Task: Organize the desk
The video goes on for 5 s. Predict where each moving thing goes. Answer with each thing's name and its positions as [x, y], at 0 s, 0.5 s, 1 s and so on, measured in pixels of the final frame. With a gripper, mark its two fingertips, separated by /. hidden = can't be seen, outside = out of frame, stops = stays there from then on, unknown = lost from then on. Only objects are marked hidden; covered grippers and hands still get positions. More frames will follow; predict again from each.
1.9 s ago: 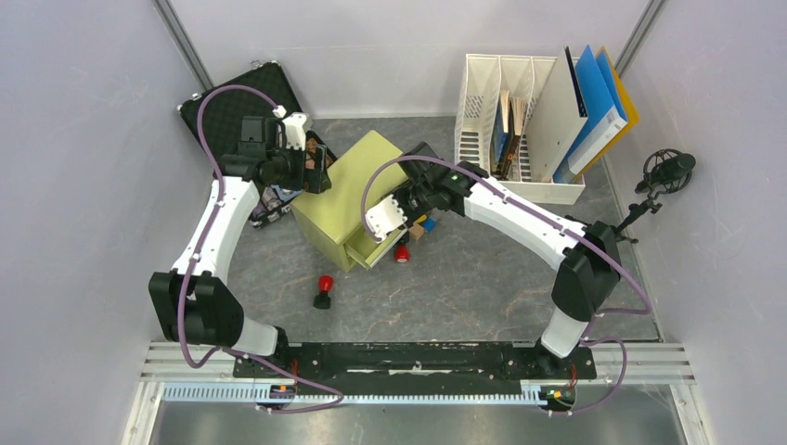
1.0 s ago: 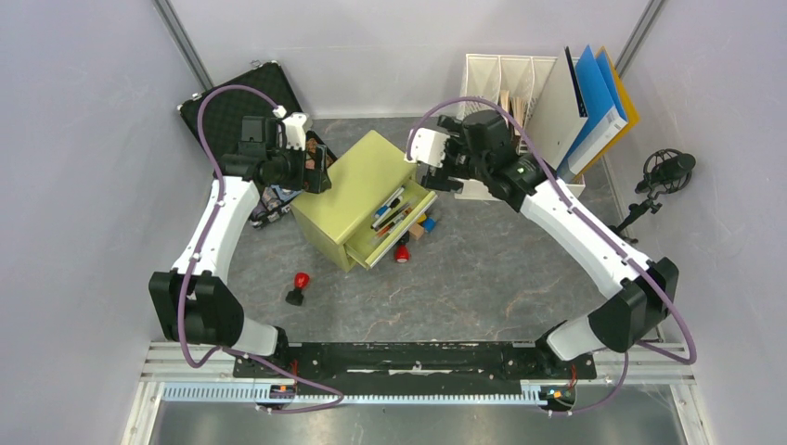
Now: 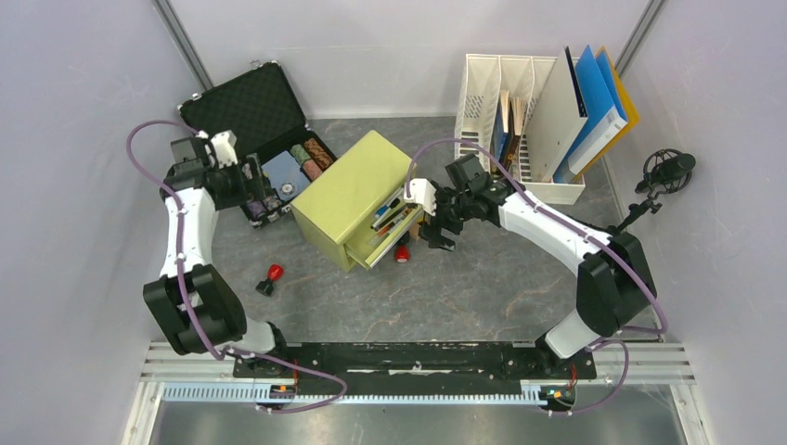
green drawer with pens: [390, 224] [390, 224] [390, 224] [390, 224] [390, 224] [385, 221] [377, 216] stops
red and black stamp: [269, 279] [257, 273] [247, 268] [241, 264] stops
robot's left gripper: [242, 201]/[272, 193] [245, 249]/[274, 241] [241, 257]/[271, 251] [230, 257]/[261, 251] [229, 263]/[259, 256] [229, 258]/[258, 252] [233, 260]/[262, 253] [235, 255]/[263, 248] [233, 243]/[261, 237] [244, 186]/[275, 186] [274, 166]/[303, 164]
robot's right gripper: [429, 245]/[433, 213] [422, 251]/[424, 220] [416, 257]/[418, 229] [416, 258]/[418, 229] [416, 258]/[418, 229] [408, 260]/[409, 233] [384, 247]/[386, 219] [385, 243]/[388, 215] [396, 242]/[400, 212] [401, 245]/[410, 220] [387, 244]/[394, 228]

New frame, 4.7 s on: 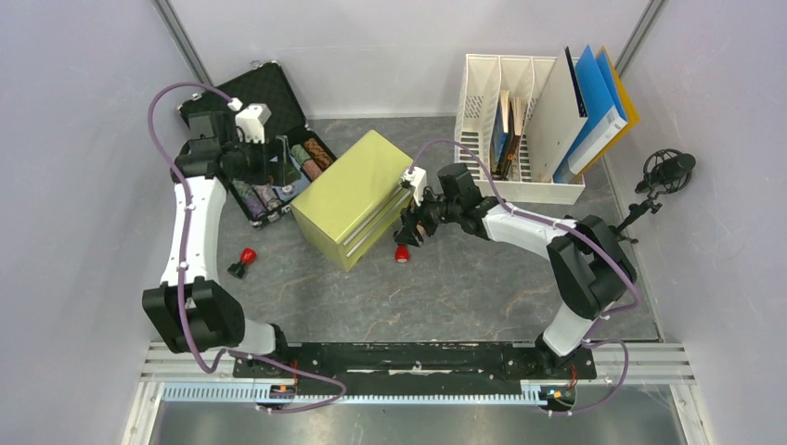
red and black stamp: [402, 248] [402, 248] [408, 248] [424, 246] [441, 240] [444, 236] [443, 234] [442, 234] [447, 243] [450, 252] [454, 262]
small blue and grey stamp: hidden hidden hidden hidden hidden hidden hidden [444, 220] [452, 226] [459, 231] [461, 233]
robot's left gripper: [268, 172]/[298, 175] [278, 162]/[306, 158] [279, 159]/[308, 154] [285, 159]/[313, 155] [290, 160]/[318, 156] [290, 160]/[318, 157] [293, 161]/[321, 158] [294, 161]/[321, 158] [294, 161]/[321, 158] [303, 160]/[330, 157] [321, 162]/[345, 157]
robot's right gripper: [395, 240]/[405, 220] [382, 252]/[388, 237] [384, 253]/[391, 237] [410, 259]/[418, 240] [430, 253]/[440, 234] [420, 246]/[431, 224] [399, 242]/[407, 229] [400, 236]/[409, 222] [417, 220]/[428, 207] [403, 217]/[413, 208] [390, 219]/[397, 218]

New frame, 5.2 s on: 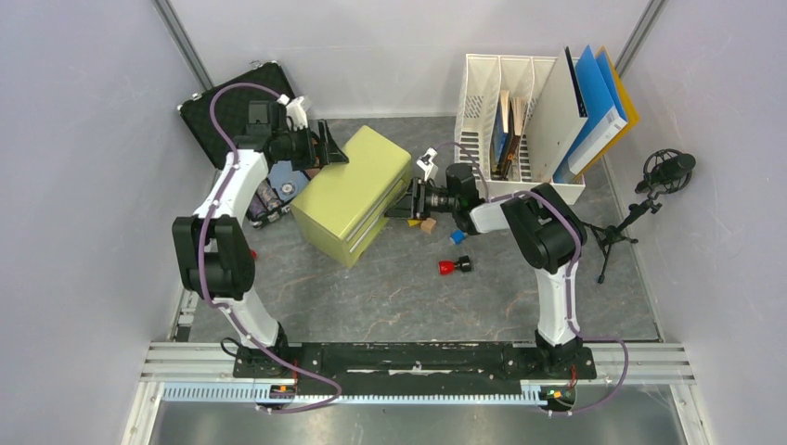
red and black stamp: [455, 266] [456, 277] [457, 283] [457, 282] [457, 278] [456, 274] [455, 267] stops
small blue and grey stamp: [461, 234] [457, 232] [453, 229] stops

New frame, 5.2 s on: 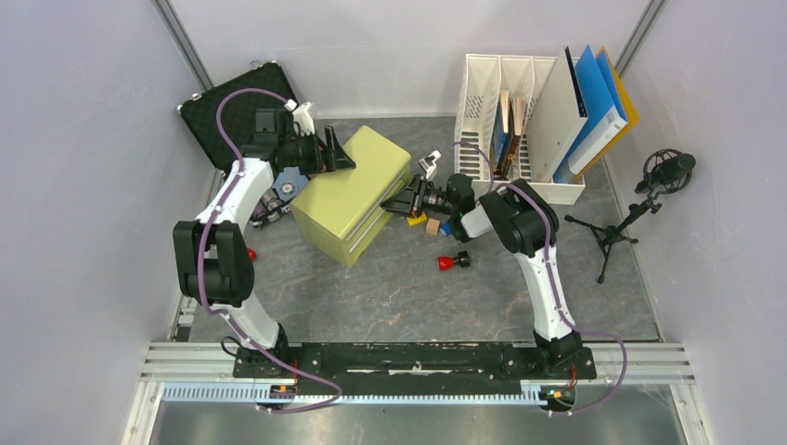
small blue and grey stamp: [450, 227] [450, 227] [450, 227] [450, 228] [452, 229] [462, 238] [471, 247] [477, 255] [482, 261] stops
robot's right gripper: [381, 207]/[382, 209] [383, 210]/[383, 211] [384, 213]/[384, 213] [385, 214]/[386, 214] [390, 217]/[390, 218] [395, 222]/[395, 222] [398, 225]/[398, 225] stops

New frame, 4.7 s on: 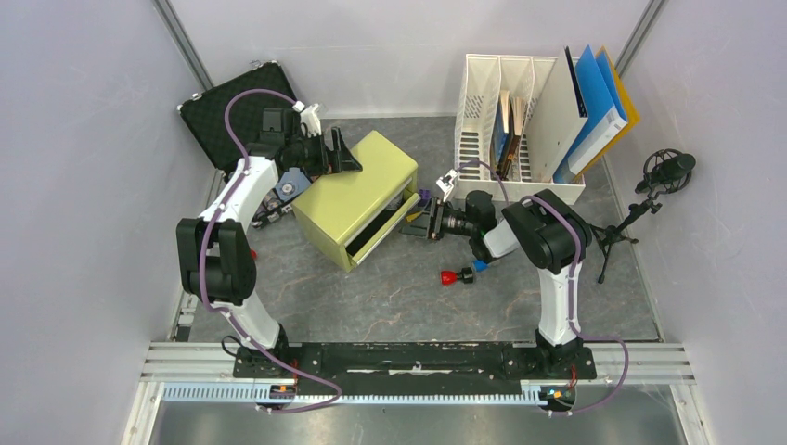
small blue and grey stamp: [483, 263] [483, 259] [481, 256] [477, 251] [475, 248] [476, 248] [479, 251] [480, 253] [480, 254] hidden hidden
robot's right gripper: [399, 232]/[404, 232] [394, 220]/[399, 220] [395, 220]/[397, 221] [395, 219]/[396, 219] [395, 220]/[401, 213] [398, 235]/[395, 214] [405, 238]/[400, 217] [403, 239]/[395, 219] [400, 234]/[392, 215] [395, 231]/[387, 213] [393, 233]/[384, 217]

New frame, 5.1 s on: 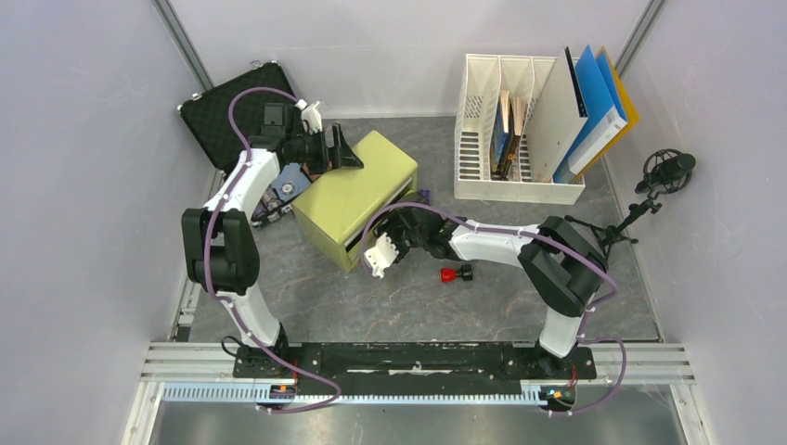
robot's right gripper: [393, 231]/[384, 217] [398, 233]/[388, 221] [403, 236]/[393, 225] [411, 237]/[397, 216] [410, 229]/[397, 207] [415, 229]/[403, 208] [411, 224]/[401, 204] [414, 224]/[404, 208] [419, 229]/[406, 208] [418, 222]/[408, 197] [448, 273]/[439, 246]

